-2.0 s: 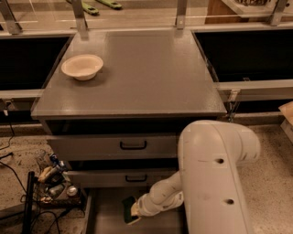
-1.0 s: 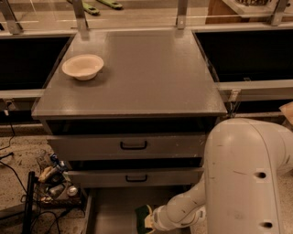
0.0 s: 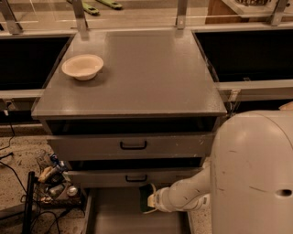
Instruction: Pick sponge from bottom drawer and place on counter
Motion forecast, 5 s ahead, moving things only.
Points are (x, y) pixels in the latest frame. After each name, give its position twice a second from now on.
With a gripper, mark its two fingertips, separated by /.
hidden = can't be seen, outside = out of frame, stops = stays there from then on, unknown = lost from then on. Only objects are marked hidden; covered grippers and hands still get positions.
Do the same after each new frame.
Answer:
green and yellow sponge: (148, 198) (150, 208) (151, 211) (163, 204) (176, 198) (181, 197) (194, 194) (203, 192) (202, 190) (205, 182) (206, 175)
white robot gripper: (148, 202)/(151, 197) (150, 211)/(153, 206) (151, 214)/(154, 209) (162, 208)/(166, 203) (175, 205)/(180, 201) (180, 204)/(185, 199) (193, 200)/(198, 196) (201, 198)/(207, 195) (201, 195)/(206, 192) (203, 189)/(208, 186) (204, 183)/(210, 180)

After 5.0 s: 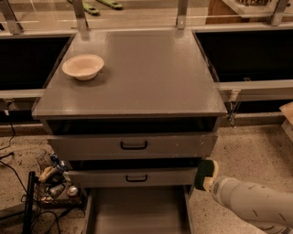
green and yellow sponge: (206, 175) (211, 171) (225, 159) (233, 150) (237, 142) (237, 130) (238, 123) (237, 117) (230, 106) (218, 98) (204, 82)
white robot gripper: (204, 183)/(210, 180) (209, 180)/(216, 177) (223, 169)/(230, 166) (230, 161)/(238, 158) (234, 153)/(242, 150) (234, 142)/(242, 140) (235, 137)/(243, 134) (234, 131)/(242, 128) (228, 118)/(235, 116) (216, 109)/(224, 107) (203, 95)/(211, 92)

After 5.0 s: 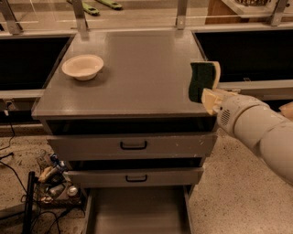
green and yellow sponge: (204, 82) (204, 83) (201, 84) (192, 85) (188, 83) (187, 81) (185, 82) (182, 84) (179, 85) (178, 88) (178, 90)
white robot gripper: (203, 95)/(211, 92) (203, 95)/(211, 92) (200, 95)/(206, 92) (192, 95)/(198, 92) (189, 92)/(194, 90) (188, 90)/(193, 88) (186, 90)/(190, 88) (183, 91)/(187, 89) (180, 92)/(185, 90) (180, 94)/(184, 92) (179, 96)/(183, 94)

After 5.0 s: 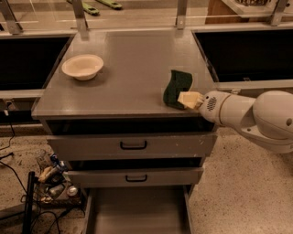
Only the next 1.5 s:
white robot gripper: (179, 96)/(183, 94) (174, 95)/(180, 91) (168, 94)/(178, 88) (165, 93)/(176, 85)

